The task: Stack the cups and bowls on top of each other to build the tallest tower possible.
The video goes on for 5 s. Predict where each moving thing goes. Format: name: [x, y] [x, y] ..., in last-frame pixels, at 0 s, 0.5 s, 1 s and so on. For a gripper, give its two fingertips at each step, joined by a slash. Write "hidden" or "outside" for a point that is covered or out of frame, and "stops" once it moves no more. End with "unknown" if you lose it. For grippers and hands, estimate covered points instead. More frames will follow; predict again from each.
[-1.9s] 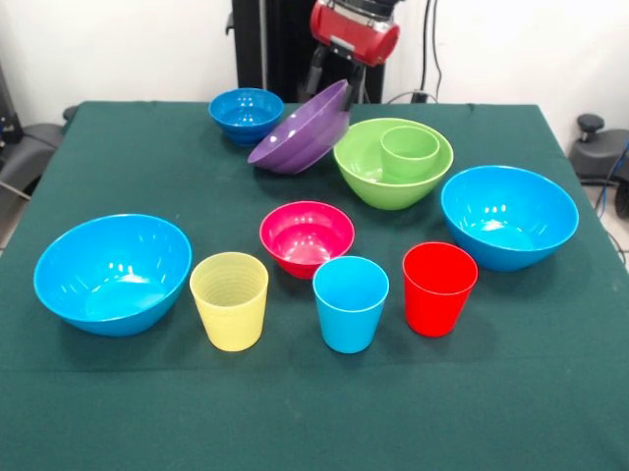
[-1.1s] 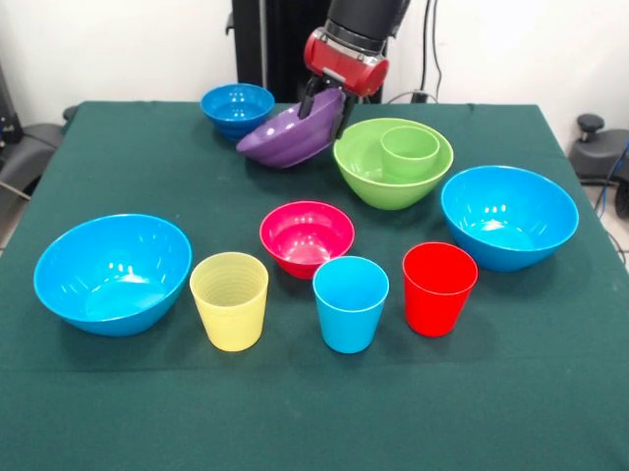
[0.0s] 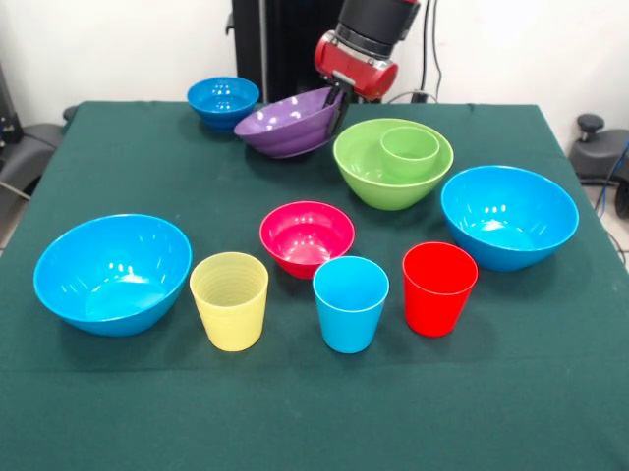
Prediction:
purple bowl: [289, 124] [289, 123] [295, 109] [307, 67] [318, 45] [315, 35] [289, 21] [266, 15] [247, 10] [239, 4] [206, 4]
gripper: [331, 130]/[331, 130] [332, 131]/[332, 131] [337, 115]/[337, 115] [348, 79]/[348, 79] [360, 56]/[360, 56] [359, 43]/[359, 43] [332, 27]/[332, 27] [297, 21]/[297, 21] [289, 7]/[289, 7] outside outside

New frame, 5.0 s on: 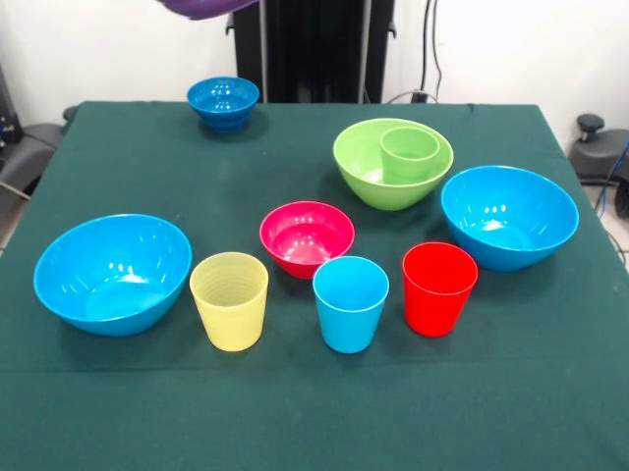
purple bowl: [206, 4] [185, 3] [193, 5] [196, 7] [196, 12] [203, 14] [189, 14] [187, 16] [187, 20] [175, 22] [168, 21]
gripper: outside outside [234, 2]/[234, 2] [236, 6]/[236, 6] [236, 18]/[236, 18] [244, 24]/[244, 24] [231, 23]/[231, 23] [225, 27]/[225, 27] [228, 32]/[228, 32] [212, 35]/[212, 35] [202, 31]/[202, 31]

